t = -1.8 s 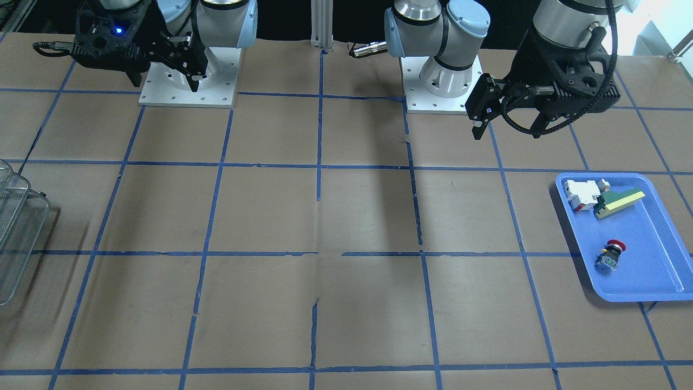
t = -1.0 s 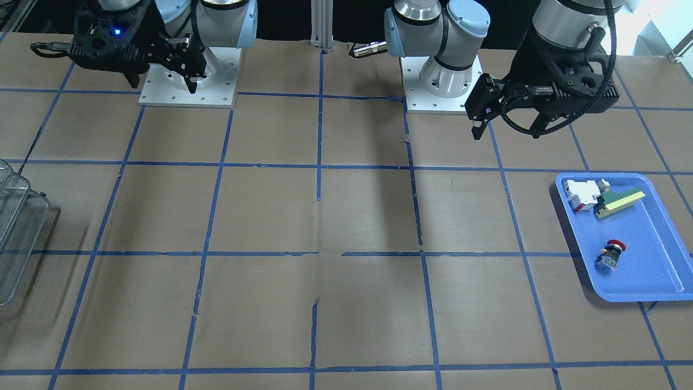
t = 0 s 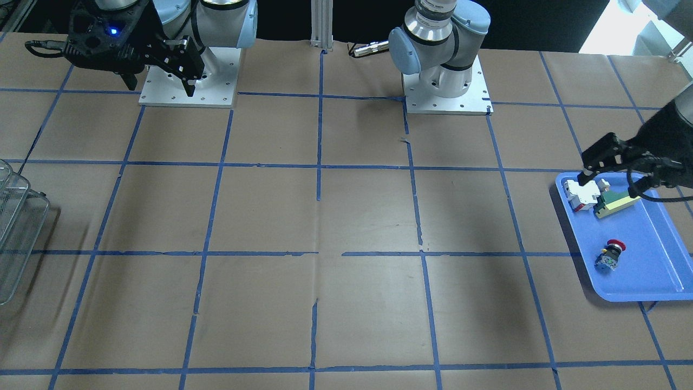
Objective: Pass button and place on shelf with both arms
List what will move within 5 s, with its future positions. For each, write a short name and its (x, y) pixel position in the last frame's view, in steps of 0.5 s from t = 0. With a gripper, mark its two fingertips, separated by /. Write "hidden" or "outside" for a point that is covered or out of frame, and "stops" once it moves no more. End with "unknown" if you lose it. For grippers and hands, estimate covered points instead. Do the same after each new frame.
red-capped push button: (611, 255) (611, 255) (611, 255) (611, 255) (613, 254) (616, 252) (605, 246) (549, 222) (493, 199) (446, 178) (401, 164)
robot's left gripper: (627, 193)/(580, 182) (683, 251)/(640, 233) (662, 260)/(623, 239) (642, 258)/(605, 239) (634, 258)/(599, 239) (627, 257)/(601, 243) (629, 252)/(613, 244) (616, 239)/(599, 229) (516, 210)/(503, 195) (432, 176)/(423, 160) (372, 156)/(367, 141)
robot's right gripper: (189, 94)/(137, 88) (188, 95)/(135, 90) (193, 99)/(141, 94) (193, 107)/(142, 101) (214, 110)/(171, 101) (246, 110)/(213, 97) (281, 112)/(261, 91) (288, 113)/(279, 88) (287, 112)/(282, 86) (284, 121)/(281, 89) (269, 156)/(273, 114)

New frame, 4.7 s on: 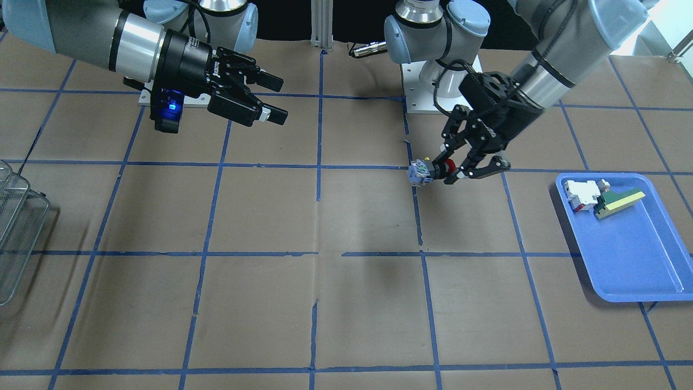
red-capped push button: (431, 171) (385, 161) (338, 150) (315, 145) (314, 145) (314, 144) (314, 143) stops
robot's left gripper: (407, 166)/(400, 150) (359, 155)/(354, 139) (340, 163)/(335, 148) (331, 160)/(327, 145) (331, 160)/(327, 145) (330, 160)/(326, 145) (330, 160)/(326, 146) (330, 160)/(325, 145) (330, 159)/(325, 143) (339, 164)/(324, 130) (342, 162)/(325, 126)
robot's right gripper: (277, 134)/(278, 98) (269, 160)/(274, 117) (282, 156)/(284, 114) (291, 160)/(290, 119) (296, 158)/(293, 118) (302, 154)/(298, 114) (305, 152)/(301, 112) (308, 149)/(304, 115) (308, 149)/(304, 116) (310, 143)/(308, 124) (308, 144)/(306, 126)

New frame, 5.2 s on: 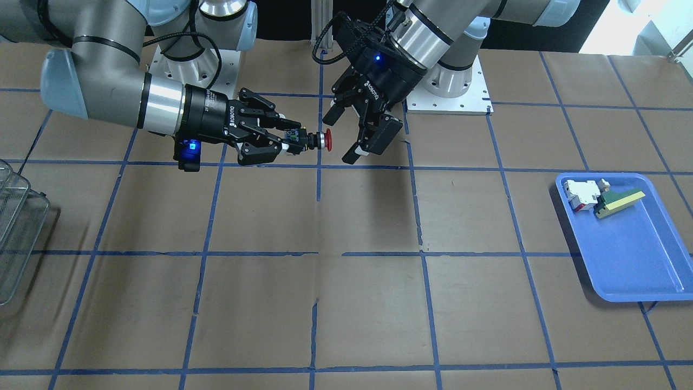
red-capped push button: (309, 141) (233, 148) (184, 153) hidden hidden hidden hidden hidden hidden hidden hidden
robot's left gripper: (346, 161)/(327, 126) (395, 175)/(363, 139) (467, 190)/(426, 161) (525, 182)/(473, 164) (558, 155)/(500, 148) (549, 155)/(493, 152) stops
robot's right gripper: (301, 147)/(299, 130) (252, 162)/(248, 147) (139, 144)/(128, 134) (12, 125)/outside outside outside outside outside outside (74, 113)/(15, 101) (187, 79)/(133, 71)

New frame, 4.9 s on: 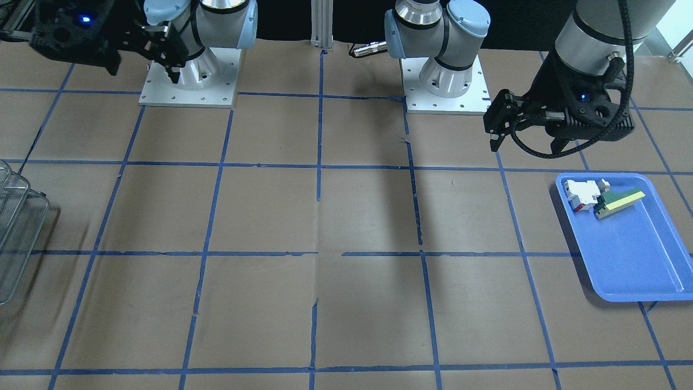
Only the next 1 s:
robot's right gripper: (180, 80)/(124, 72) (210, 82)/(159, 76) (204, 92)/(153, 86)

